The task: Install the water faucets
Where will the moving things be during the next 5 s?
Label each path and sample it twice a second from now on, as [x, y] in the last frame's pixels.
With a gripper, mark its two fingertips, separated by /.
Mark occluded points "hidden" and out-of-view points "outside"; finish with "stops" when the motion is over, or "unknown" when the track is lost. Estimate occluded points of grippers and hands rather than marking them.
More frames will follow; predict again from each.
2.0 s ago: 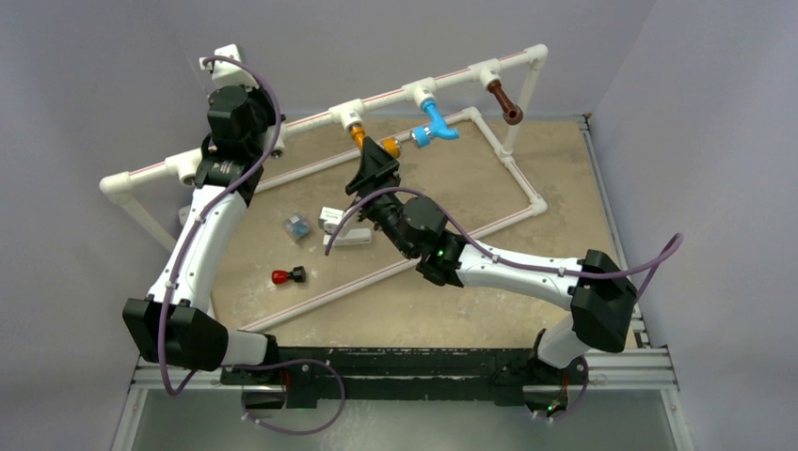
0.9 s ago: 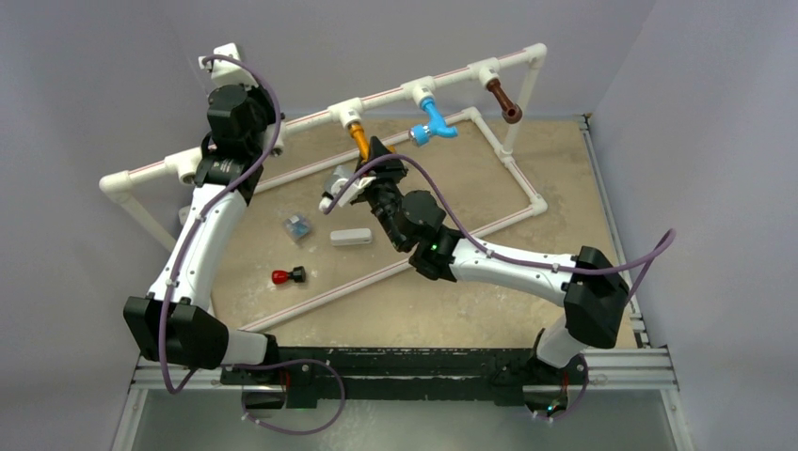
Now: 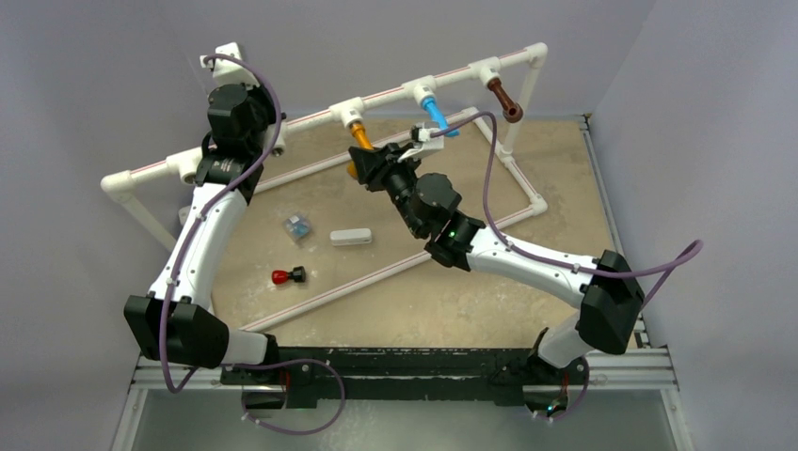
robot's right gripper: [355, 145]/[364, 144] [364, 136]/[368, 140] [368, 131]/[367, 138] [382, 125]/[380, 140] [405, 121]/[411, 134] [412, 125]/[438, 120] [396, 152]/[425, 120] [380, 176]/[395, 139] [364, 171]/[367, 143] [357, 157]/[359, 145] [352, 152]/[363, 138]

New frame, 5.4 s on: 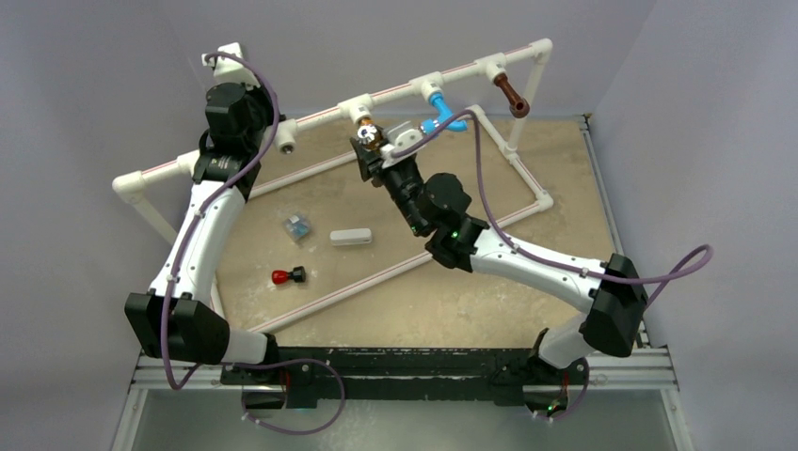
robot's right gripper: [355, 135]/[374, 125] [368, 123]/[381, 124] [381, 124]/[384, 130] [383, 123]/[386, 132] [387, 129]/[394, 142] [406, 139]/[429, 143] [412, 139]/[446, 117] [396, 188]/[418, 150] [396, 174]/[404, 149] [378, 161]/[380, 141] [377, 141]/[378, 134]

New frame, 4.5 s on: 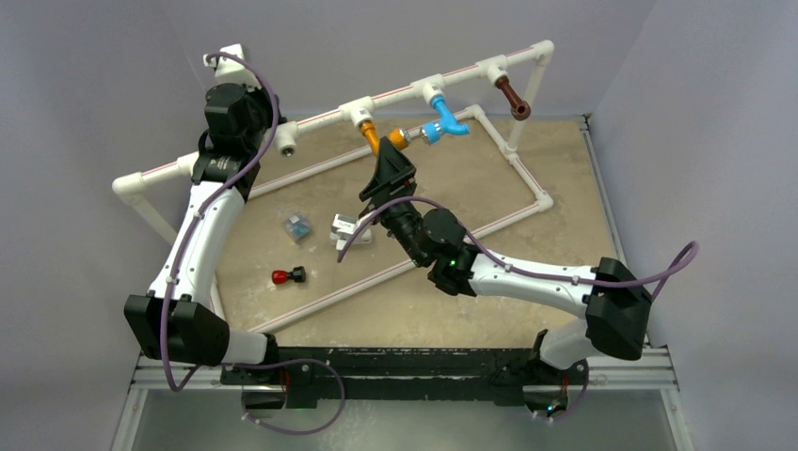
robot's right gripper: [377, 160]/[380, 140] [377, 141]/[378, 135] [375, 142]/[380, 135] [367, 141]/[376, 138] [369, 143]/[375, 144] [369, 139]/[371, 144] [391, 133]/[392, 144] [401, 131]/[417, 133] [406, 124]/[439, 101] [381, 172]/[404, 133] [381, 180]/[386, 155]

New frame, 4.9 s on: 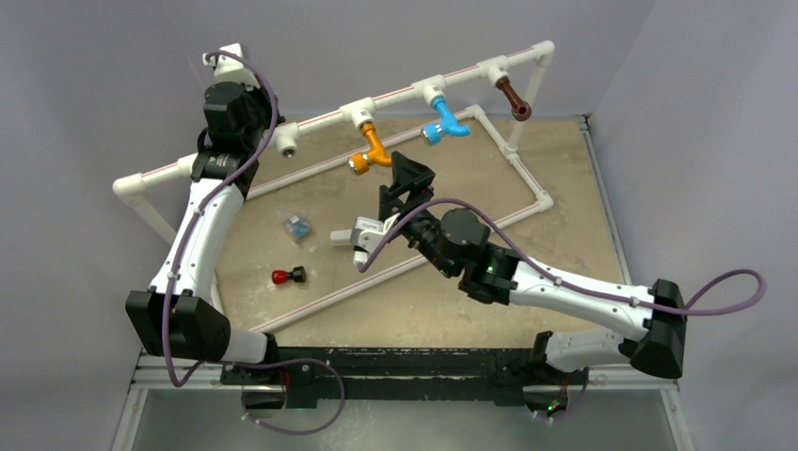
robot's right gripper: [381, 184]/[392, 153] [372, 172]/[374, 151] [369, 147]/[371, 135] [370, 140]/[375, 133] [366, 136]/[378, 131] [366, 136]/[375, 135] [370, 142]/[373, 145] [375, 135]/[379, 145] [394, 137]/[408, 143] [406, 130]/[438, 111] [401, 160]/[430, 117]

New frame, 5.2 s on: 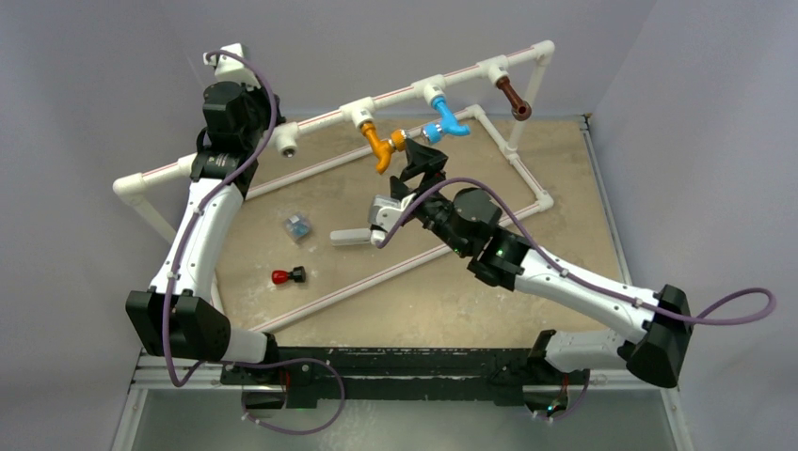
robot's right gripper: [390, 175]/[404, 140] [383, 160]/[387, 136] [379, 147]/[380, 140] [375, 146]/[380, 139] [367, 145]/[376, 139] [366, 145]/[374, 143] [369, 141]/[370, 145] [371, 139]/[370, 148] [381, 143]/[387, 153] [402, 127]/[422, 125] [383, 168]/[411, 137]

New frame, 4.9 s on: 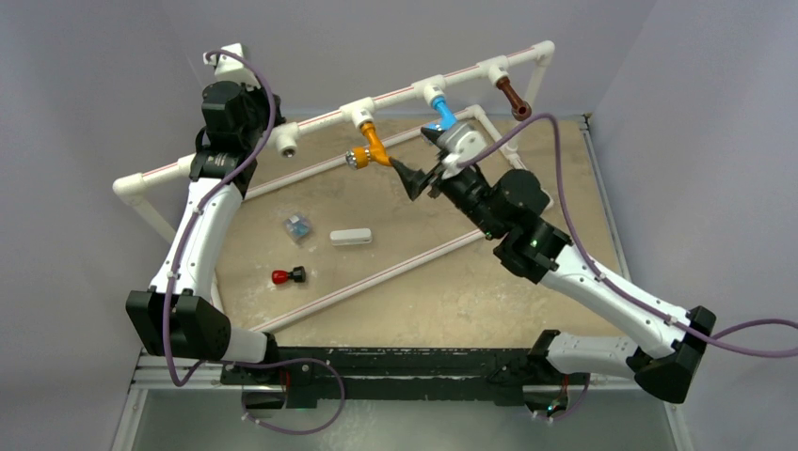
robot's right gripper: [389, 157]/[418, 129] [388, 182]/[403, 154] [373, 164]/[385, 140] [367, 146]/[369, 142] [367, 145]/[373, 140] [372, 138]/[381, 133] [377, 139]/[384, 139] [379, 141]/[380, 145] [370, 147]/[370, 156] [382, 152]/[387, 160] [401, 146]/[422, 143]

